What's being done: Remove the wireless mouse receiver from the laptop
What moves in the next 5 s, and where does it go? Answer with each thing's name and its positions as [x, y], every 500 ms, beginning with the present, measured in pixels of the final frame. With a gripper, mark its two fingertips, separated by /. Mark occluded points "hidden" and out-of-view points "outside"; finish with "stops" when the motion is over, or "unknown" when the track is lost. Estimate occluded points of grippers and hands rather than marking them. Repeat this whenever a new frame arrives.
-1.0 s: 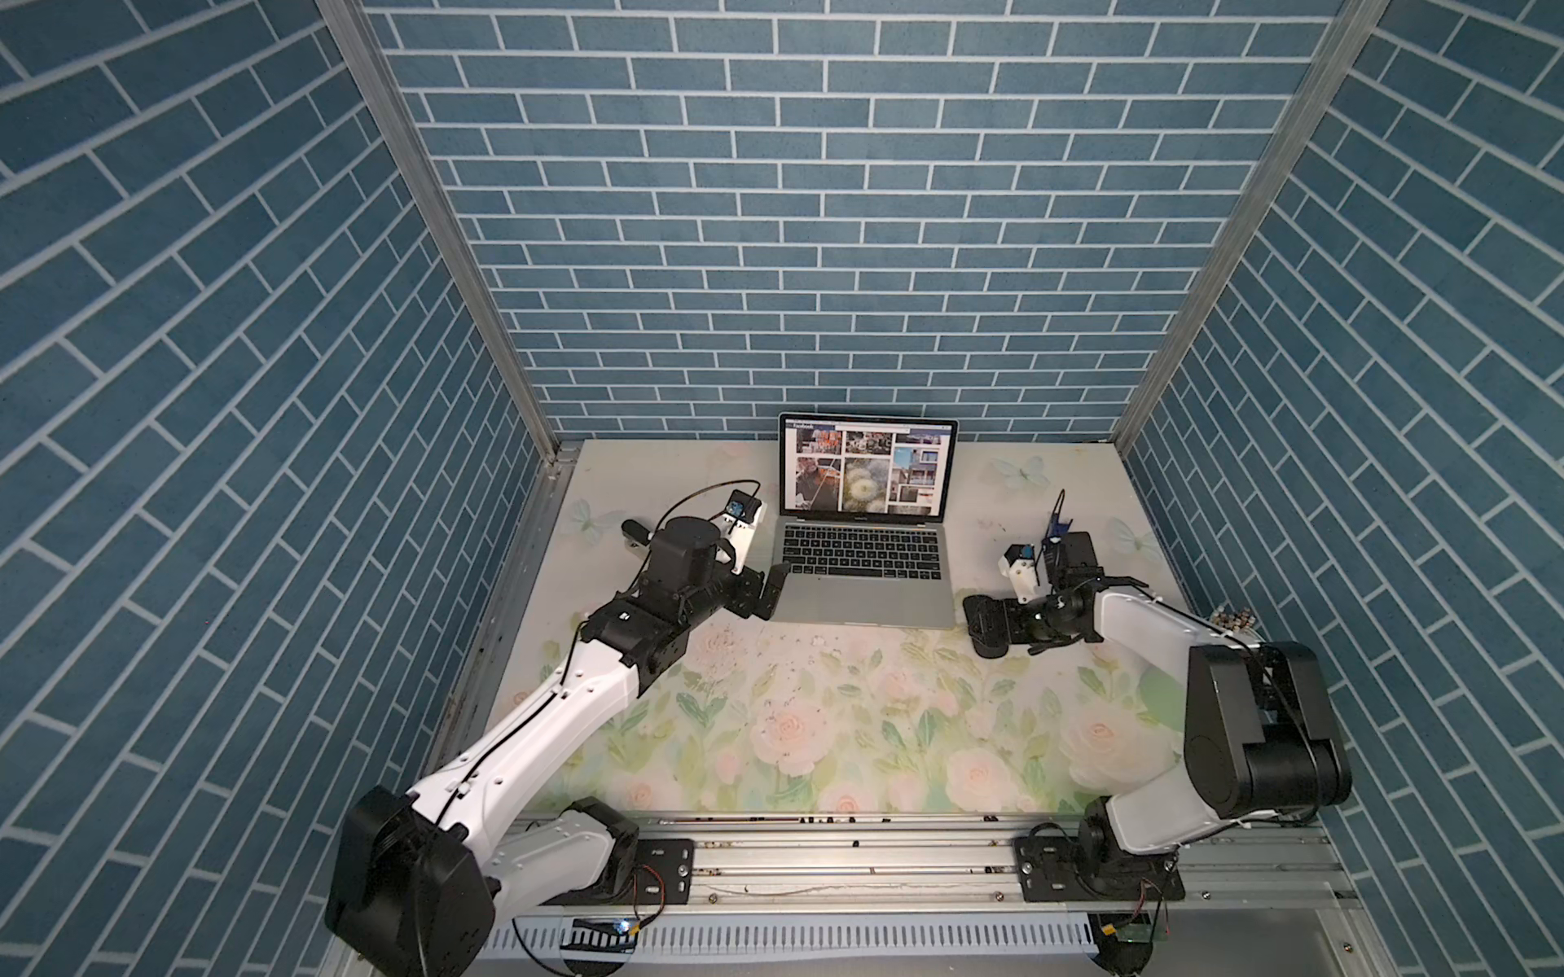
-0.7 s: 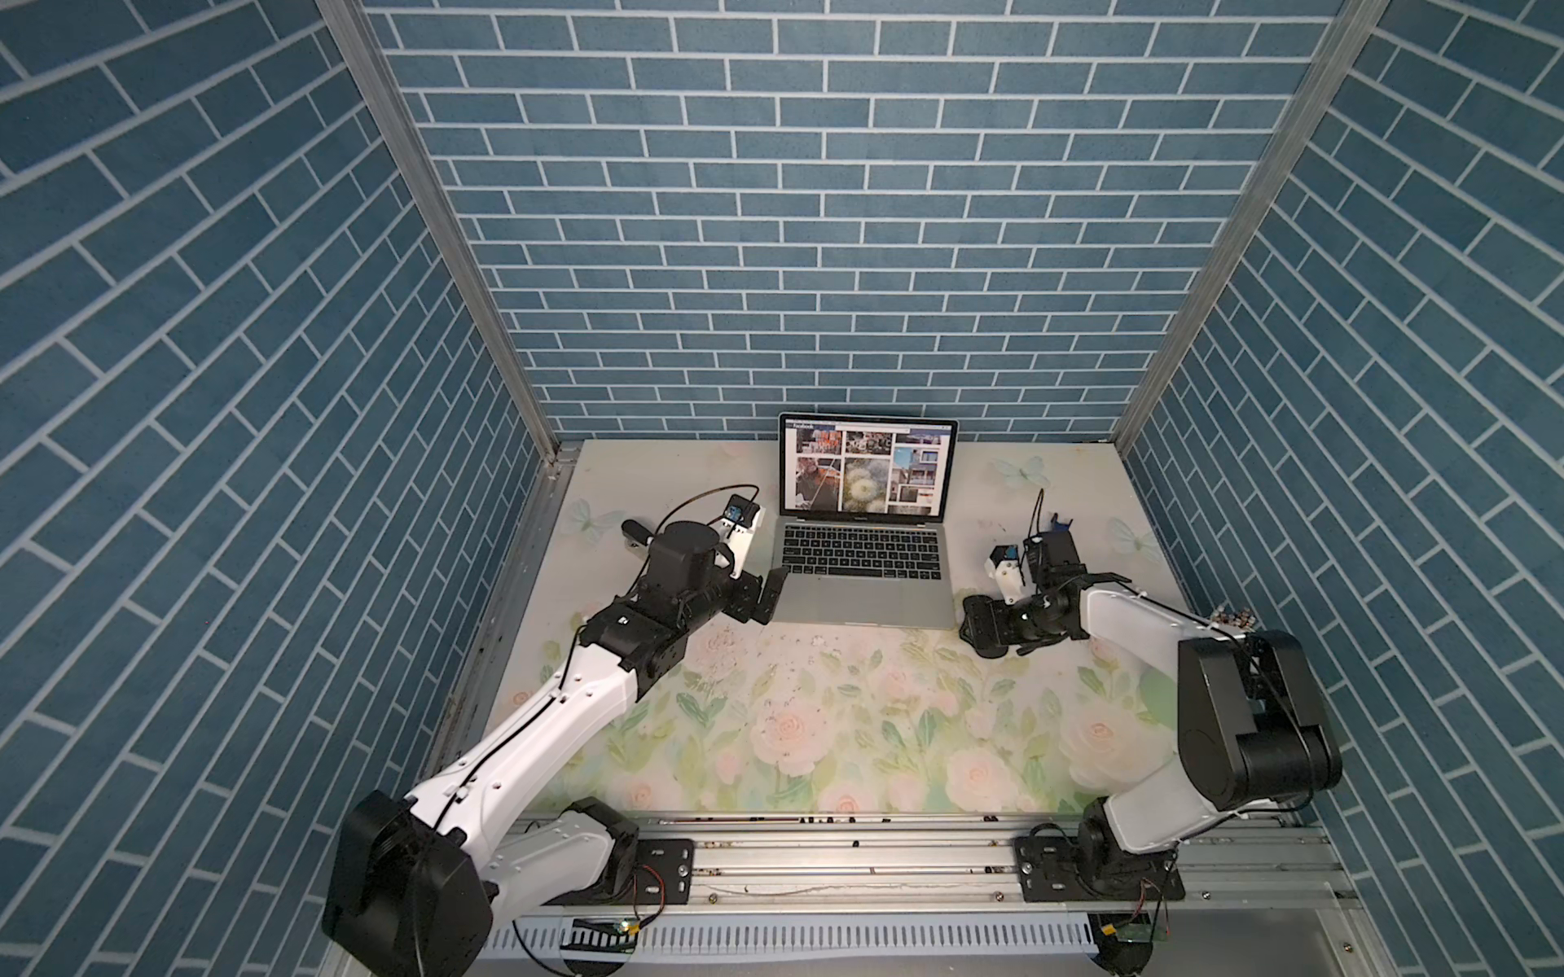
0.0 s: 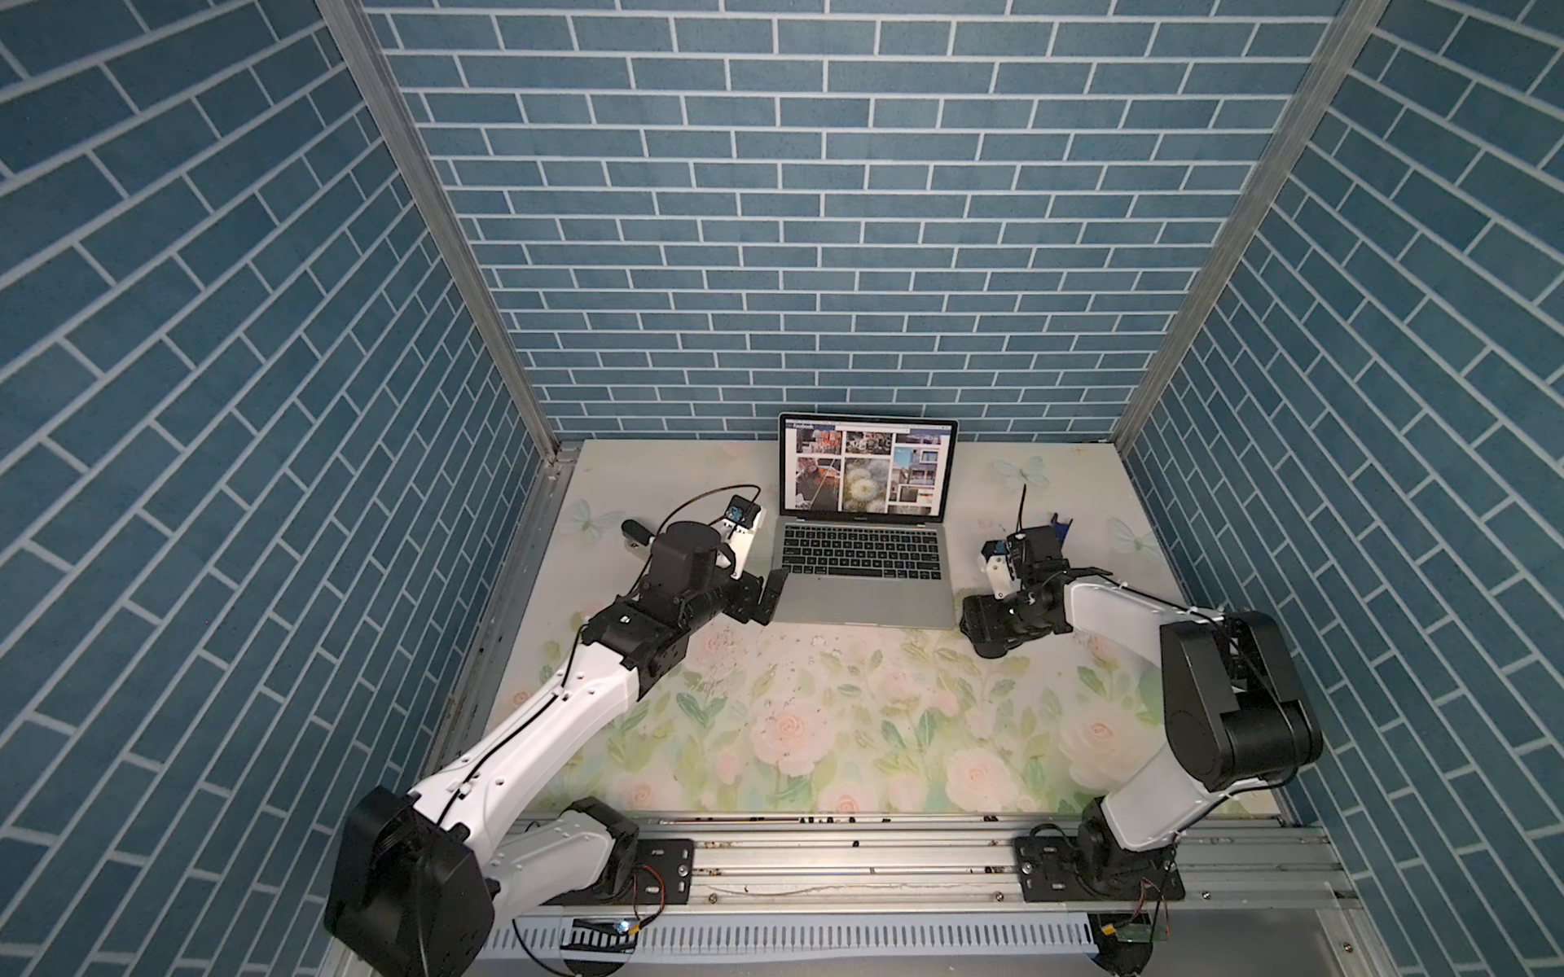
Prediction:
robot's left gripper: [730, 544]/[786, 573] [730, 546]/[787, 574] [730, 547]/[786, 575] [732, 548]/[787, 578] [732, 546]/[788, 576] [560, 562]/[632, 537] [560, 608]/[622, 586] [598, 564]/[659, 554] [644, 515]/[694, 515] [631, 516]/[681, 509] [634, 523]/[685, 521]
robot's right gripper: [961, 628]/[1004, 623] [965, 622]/[1000, 617] [968, 616]/[1003, 614] [958, 606]/[1012, 607] [967, 607]/[1023, 607] [999, 570]/[1061, 561] [1028, 585]/[1091, 585] [1033, 570]/[1096, 571] stops

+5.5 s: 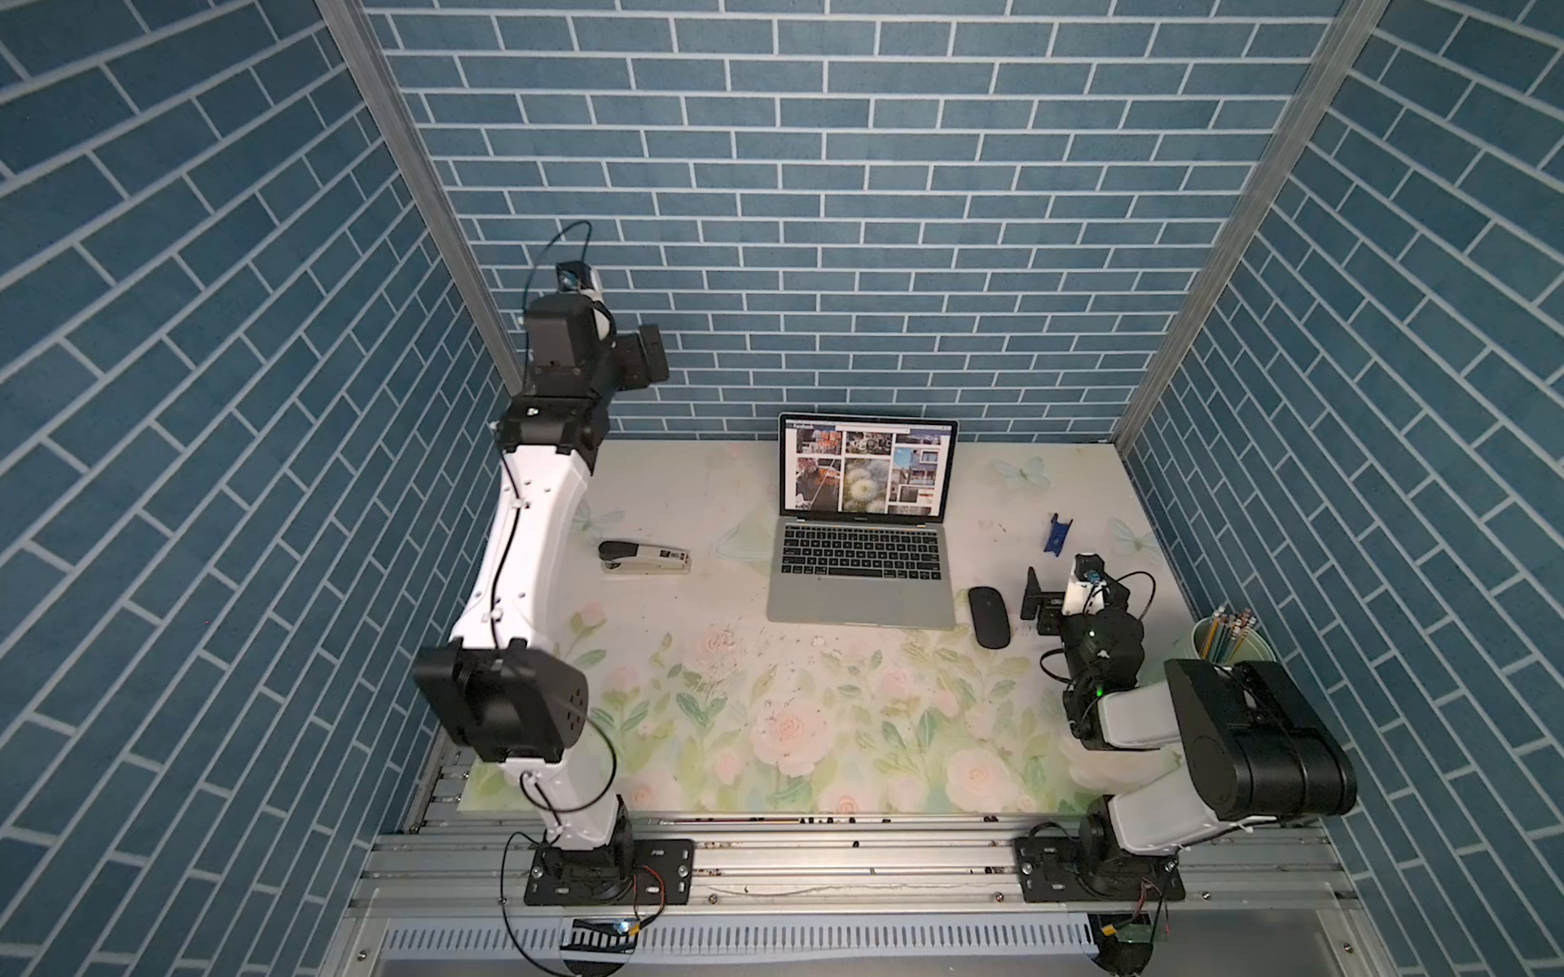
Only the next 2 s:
robot's left gripper: [584, 344]/[653, 335] [529, 499]/[601, 477] [581, 612]/[643, 597] [597, 574]/[658, 566] [598, 574]/[660, 566]

